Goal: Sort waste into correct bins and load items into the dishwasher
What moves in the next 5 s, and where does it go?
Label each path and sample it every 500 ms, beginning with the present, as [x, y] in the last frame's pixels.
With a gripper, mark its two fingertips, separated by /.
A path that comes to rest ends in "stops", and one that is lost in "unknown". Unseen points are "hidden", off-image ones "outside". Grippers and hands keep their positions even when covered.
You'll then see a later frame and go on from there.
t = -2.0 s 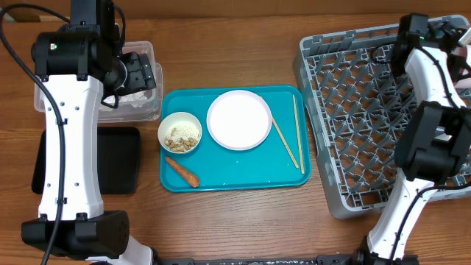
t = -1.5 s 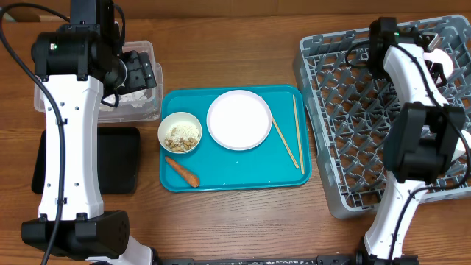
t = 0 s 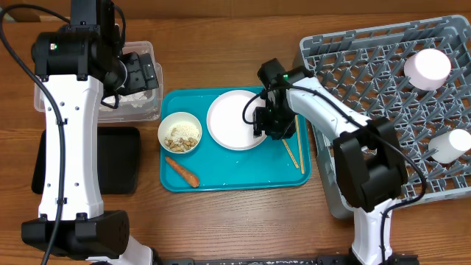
pink plate: [239, 120] [238, 124] [236, 128] [297, 32] [452, 10] [431, 49] [395, 56] [388, 57] [383, 58] stops
robot's right gripper: [256, 137]/[273, 138] [263, 136]/[269, 137] [271, 131]/[271, 131] [347, 37]/[347, 37] [455, 44]/[455, 44] [434, 76]/[434, 76] [375, 76]/[404, 80] [368, 79]/[405, 83] [298, 94]/[332, 91] [270, 132]/[295, 127] [268, 143]/[290, 137]

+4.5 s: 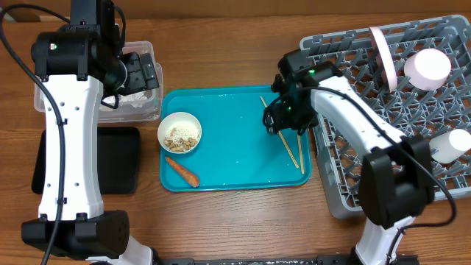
wooden chopstick: [280, 132] [280, 132] [278, 133] [280, 138] [318, 94] [335, 119] hidden hidden hidden hidden hidden
robot's right gripper: [270, 132]/[295, 127] [268, 143]/[290, 137] [279, 143]/[283, 142] [283, 145]/[283, 145] [324, 110]/[324, 110] [337, 133]/[338, 133] [331, 138]/[345, 135] [297, 109]/[313, 106] [289, 135]/[305, 134] [291, 139]/[306, 138] [294, 141]/[307, 140]

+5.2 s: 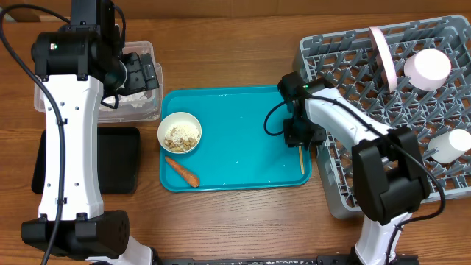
wooden chopstick: [299, 134] [299, 134] [299, 134] [299, 134] [296, 135] [292, 135] [286, 135] [284, 138] [302, 119] hidden hidden
robot's right gripper: [297, 145]/[310, 144] [295, 137]/[308, 136] [287, 136]/[300, 134] [287, 138]/[300, 136] [288, 138]/[301, 137] [284, 139]/[298, 138] [282, 141]/[290, 141] [286, 144]/[286, 144] [292, 117]/[292, 117] [342, 115]/[349, 114] [342, 115]/[345, 114]

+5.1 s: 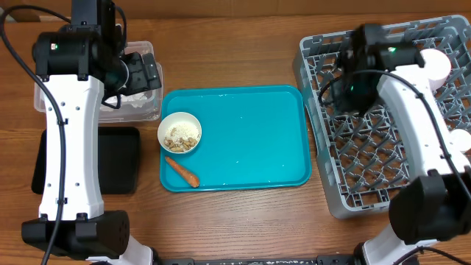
small white bowl: [180, 132] [180, 132] [180, 132] [182, 131] [185, 130] [182, 131] [161, 132] [139, 135] [124, 139] [120, 140] [113, 134]
rice and peanut scraps: [181, 138] [181, 138] [181, 138] [184, 137] [186, 135] [183, 137] [163, 138] [138, 141] [121, 146] [111, 155] [107, 160]
robot's left gripper: [118, 92]/[158, 81] [173, 107]/[210, 104] [188, 127]/[220, 125] [204, 133]/[214, 133] [205, 131]/[206, 131] [201, 134]/[202, 134] [185, 129]/[185, 129] [156, 127]/[156, 127] [134, 131]/[134, 130] [124, 134]/[124, 134] [114, 129]/[114, 129]
robot's right gripper: [340, 102]/[348, 100] [324, 82]/[363, 76] [346, 80]/[381, 81] [354, 79]/[389, 83] [355, 79]/[388, 83] [355, 80]/[388, 83] [355, 80]/[388, 83] [355, 81]/[388, 84] stops

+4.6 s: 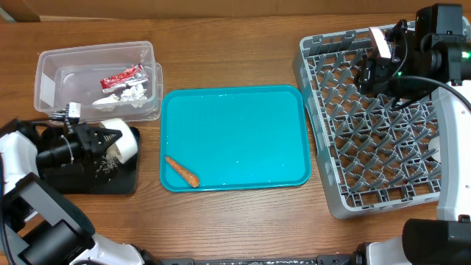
small white bowl: [119, 141] [112, 132] [112, 129] [111, 129] [108, 132] [103, 138] [102, 137] [105, 136] [154, 117] [212, 107] [244, 115]
robot's left gripper: [121, 133]/[121, 132] [114, 130]/[114, 130] [113, 128]/[113, 128] [112, 125]/[112, 125] [106, 128]/[106, 128] [98, 133]/[98, 133] [100, 132]/[100, 132] [103, 132]/[103, 132] [144, 118]/[144, 118] [227, 112]/[227, 112] [257, 122]/[259, 122]

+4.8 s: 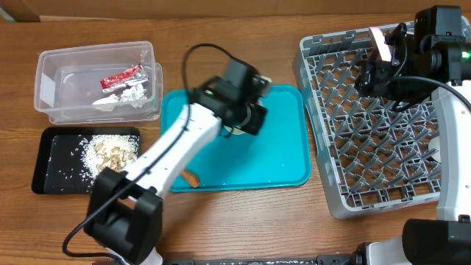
small white bowl: [241, 113] [248, 118] [252, 118] [252, 117] [253, 118] [263, 113] [318, 76] [378, 65] [382, 72] [364, 72] [370, 74]
robot's left gripper: [258, 119]/[258, 119] [242, 120]/[261, 127] [175, 88]/[205, 86] [129, 100]/[160, 89] stops
robot's right gripper: [356, 87]/[388, 91] [355, 86]/[387, 90] [313, 76]/[342, 74] [271, 105]/[293, 104] [267, 121]/[281, 121] [281, 123]/[281, 123] [355, 64]/[355, 64] [397, 79]/[397, 79] [390, 91]/[391, 91] [374, 92]/[374, 92] [385, 89]/[385, 89]

